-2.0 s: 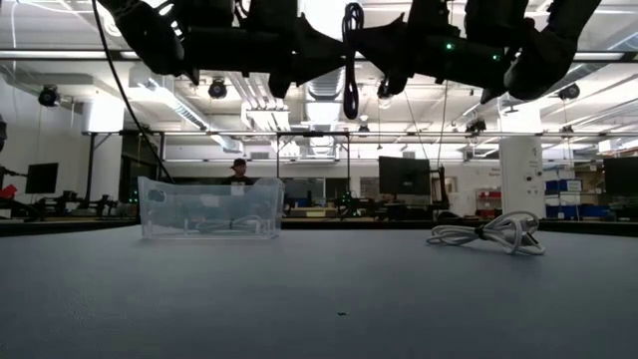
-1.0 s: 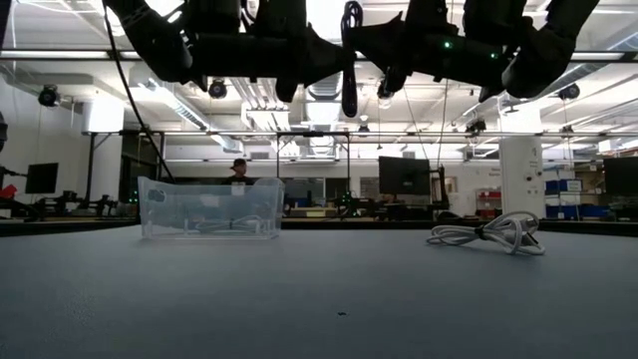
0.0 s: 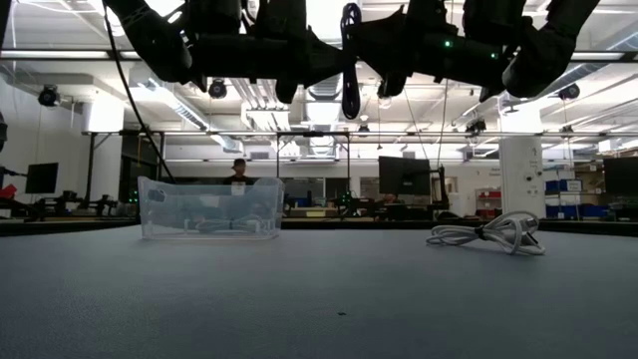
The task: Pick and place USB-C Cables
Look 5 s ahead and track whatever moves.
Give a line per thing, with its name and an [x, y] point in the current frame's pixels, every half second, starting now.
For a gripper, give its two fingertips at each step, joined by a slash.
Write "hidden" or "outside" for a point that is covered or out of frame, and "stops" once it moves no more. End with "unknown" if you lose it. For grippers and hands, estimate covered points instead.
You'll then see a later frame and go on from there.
black coiled cable: [351, 61] [346, 65] [312, 81] [276, 103] [237, 132] [215, 154] [216, 163] [216, 168] [216, 169] [212, 181] [210, 191]
robot's left gripper: [350, 61]/[351, 60] [346, 65]/[346, 64] [318, 85]/[319, 84] [272, 99]/[272, 98] [215, 135]/[215, 134] [211, 156]/[210, 156] [211, 165]/[210, 165] [215, 168]/[214, 168] [215, 168]/[215, 168] [208, 181]/[207, 181] [213, 192]/[212, 192]
robot's right gripper: [350, 33]/[351, 42] [358, 30]/[359, 39] [389, 39]/[390, 46] [403, 45]/[404, 51] [402, 57]/[404, 62] [403, 59]/[405, 63] stops

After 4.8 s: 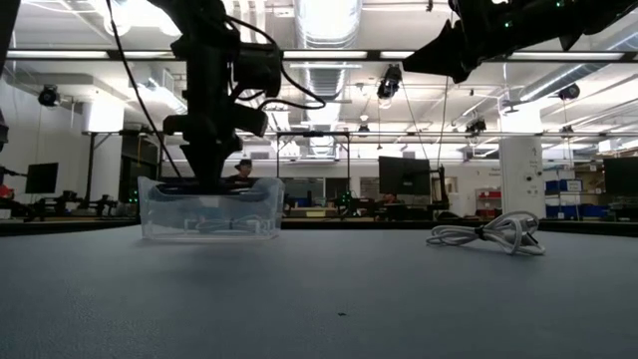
black coiled cable: [209, 188] [210, 194] [210, 201] [207, 209] [208, 209] [209, 209] [211, 209] [211, 209] [212, 212] [214, 222] [214, 226]
robot's left gripper: [211, 192]/[210, 192] [213, 196]/[212, 196] [212, 199]/[211, 199] [209, 209]/[208, 209] [209, 209]/[208, 209] [209, 209]/[208, 209] [213, 208]/[212, 209] [213, 208]/[212, 209] [213, 208]/[212, 209] [214, 208]/[211, 209] [229, 162]/[229, 162]
robot's right gripper: [407, 58]/[408, 61] [407, 58]/[408, 61] [407, 59]/[408, 61] [407, 59]/[408, 61] [406, 55]/[407, 57] [405, 50]/[406, 51] [405, 50]/[406, 51] [405, 50]/[406, 51] [405, 50]/[406, 51] [405, 50]/[406, 51] [405, 44]/[405, 46]

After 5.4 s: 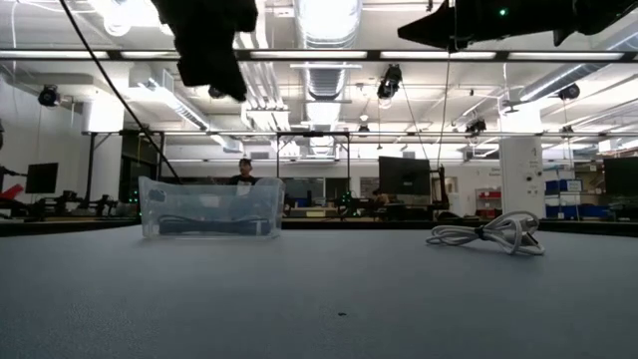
teal coiled cable: hidden hidden hidden hidden hidden hidden hidden hidden hidden [72, 118] [209, 60]
robot's left gripper: [241, 99]/[242, 94] [190, 60]/[193, 47] outside outside outside outside outside outside outside [128, 97]/[129, 96] [240, 23]/[240, 22]

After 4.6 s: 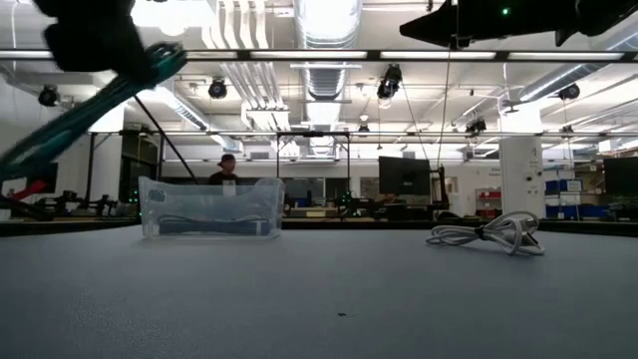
teal coiled cable: [91, 112] [238, 47] [276, 42] [278, 45] [279, 47] [280, 48] [281, 49] [282, 50] [284, 57] [273, 98] [222, 164]
robot's left gripper: [151, 83]/[152, 82] [255, 13]/[255, 12] [285, 6]/[285, 6] [288, 16]/[288, 15] [288, 17]/[288, 16] [288, 24]/[289, 24] [288, 25]/[289, 25] [288, 27]/[289, 26] [289, 28]/[290, 27] [286, 83]/[286, 84] [242, 154]/[242, 154]
robot's right gripper: [406, 25]/[407, 26] [406, 28]/[406, 30] [411, 31]/[410, 33] [435, 15]/[434, 17] [464, 8]/[463, 11] [478, 2]/[476, 5] outside outside/[493, 2] [510, 5]/[508, 8] stops

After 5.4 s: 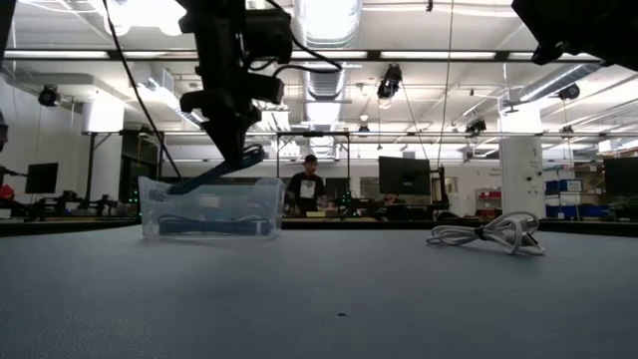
teal coiled cable: [216, 172] [217, 182] [216, 190] [218, 190] [218, 195] [218, 200] [218, 203] [218, 203] [218, 203] [218, 203] [216, 222]
robot's left gripper: [235, 166]/[235, 166] [238, 176]/[237, 177] [237, 183]/[237, 183] [241, 184]/[240, 184] [243, 184]/[242, 185] [238, 195]/[237, 195] [242, 195]/[242, 195] [244, 194]/[243, 195] [243, 193]/[242, 194] [243, 193]/[241, 194] [250, 187]/[246, 191]
robot's right gripper: [512, 8]/[510, 12] [511, 11]/[509, 14] [511, 11]/[509, 15] [510, 14]/[508, 17] [510, 15]/[507, 18] [510, 16]/[507, 19] [510, 16]/[507, 19] [510, 15]/[507, 18] [513, 6]/[510, 9] outside/[512, 4] outside

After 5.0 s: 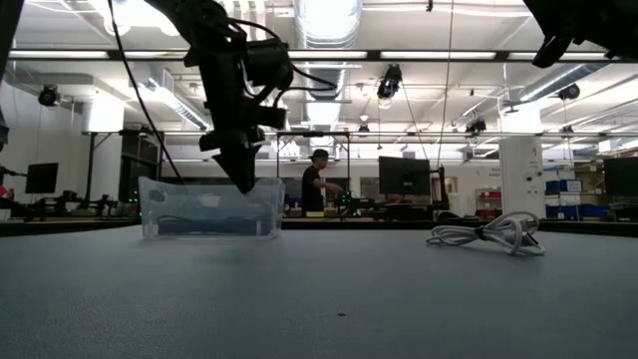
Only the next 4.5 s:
white coiled cable with black tie: [488, 233] [488, 233] [488, 233] [488, 233] [488, 233] [488, 233] [488, 233] [488, 233] [487, 233] [473, 230]
robot's left gripper: [250, 187]/[246, 191] [275, 129]/[274, 132] [304, 87]/[305, 88] [300, 87]/[301, 87] [286, 81]/[288, 80] [284, 80]/[285, 79] [280, 88]/[280, 88] [265, 72]/[266, 70] [255, 64]/[256, 61] [256, 62]/[257, 59]
robot's right gripper: outside outside [472, 38]/[470, 44] [454, 68]/[453, 75] [469, 127]/[472, 132] [473, 134]/[477, 138] [452, 159]/[464, 165] [452, 204]/[469, 209] [448, 236]/[464, 241] [442, 229]/[445, 231]

